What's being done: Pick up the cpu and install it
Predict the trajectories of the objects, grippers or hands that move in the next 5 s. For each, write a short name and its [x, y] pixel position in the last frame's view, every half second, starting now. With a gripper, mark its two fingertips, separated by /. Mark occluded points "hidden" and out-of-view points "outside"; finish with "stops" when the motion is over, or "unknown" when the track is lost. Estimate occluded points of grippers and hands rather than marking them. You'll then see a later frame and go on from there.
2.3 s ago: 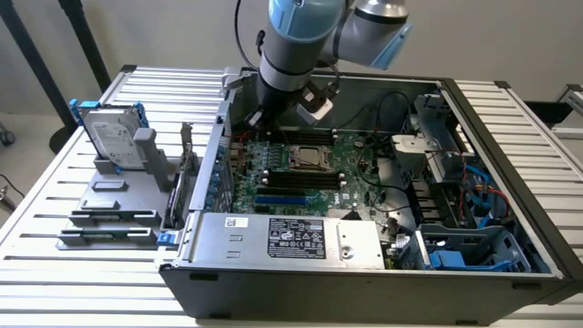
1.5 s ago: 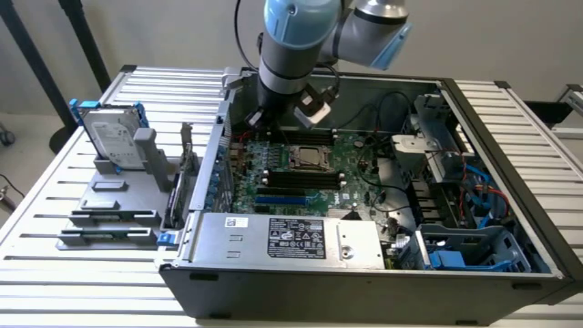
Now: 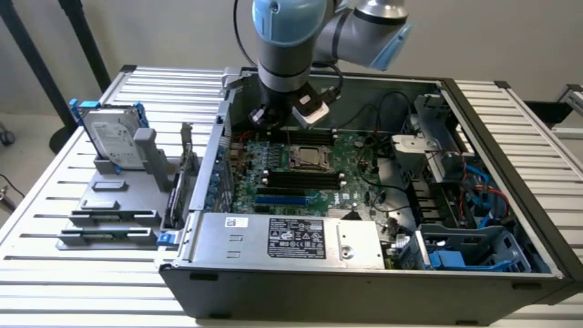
thin metal CPU socket lever: [289, 134] [292, 135] [296, 136] [300, 137] stops
gripper: [280, 124]/[280, 124] [284, 123]/[284, 123] [287, 123]/[288, 123] [292, 123]/[293, 123] [293, 126]/[293, 126] [293, 128]/[293, 128] [294, 130]/[294, 130] [296, 132]/[296, 132] [295, 134]/[295, 133] stops

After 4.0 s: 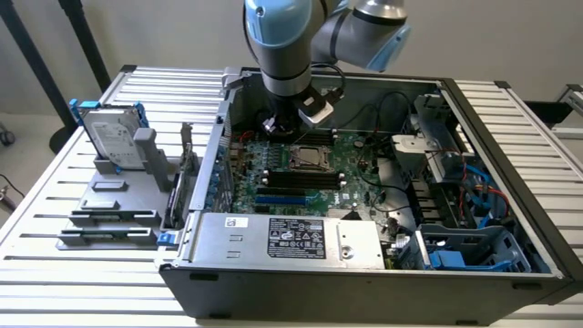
gripper: [295, 134]/[295, 133] [294, 135]/[294, 134] [293, 137]/[294, 137] [294, 138]/[294, 138] [294, 139]/[294, 138] [296, 139]/[297, 139] [298, 139]/[298, 139] [300, 141]/[300, 140] stops

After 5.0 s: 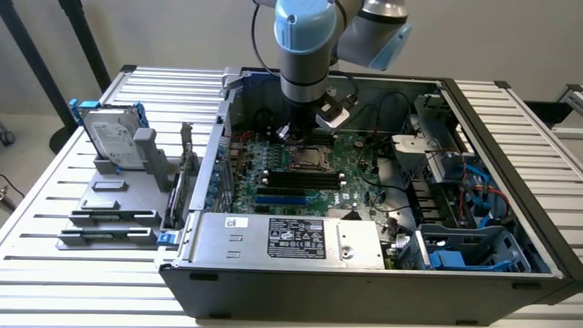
gripper: [304, 143]/[304, 143] [306, 144]/[307, 143] [310, 144]/[310, 144] [313, 144]/[313, 144] stops

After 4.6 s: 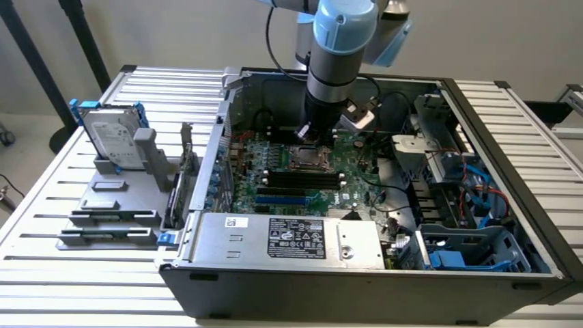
gripper: [316, 143]/[316, 143] [316, 143]/[316, 143] [316, 144]/[316, 143] [316, 141]/[316, 141] [313, 141]/[313, 141] [308, 143]/[308, 142] [309, 142]/[309, 142] [308, 143]/[308, 143] [306, 146]/[306, 145] [304, 148]/[304, 148] [301, 151]/[301, 151]

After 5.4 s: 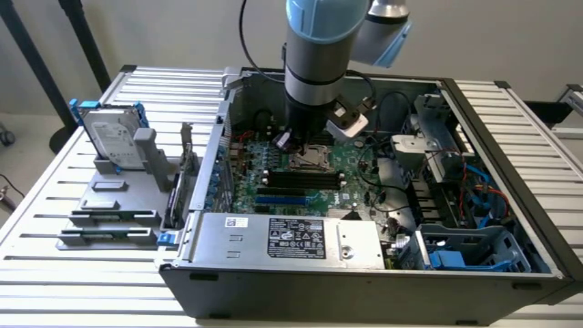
gripper: [301, 151]/[302, 151] [299, 153]/[299, 153] [296, 154]/[296, 154] [295, 157]/[295, 157] [291, 160]/[291, 160] [289, 162]/[289, 162] [288, 163]/[288, 163] stops

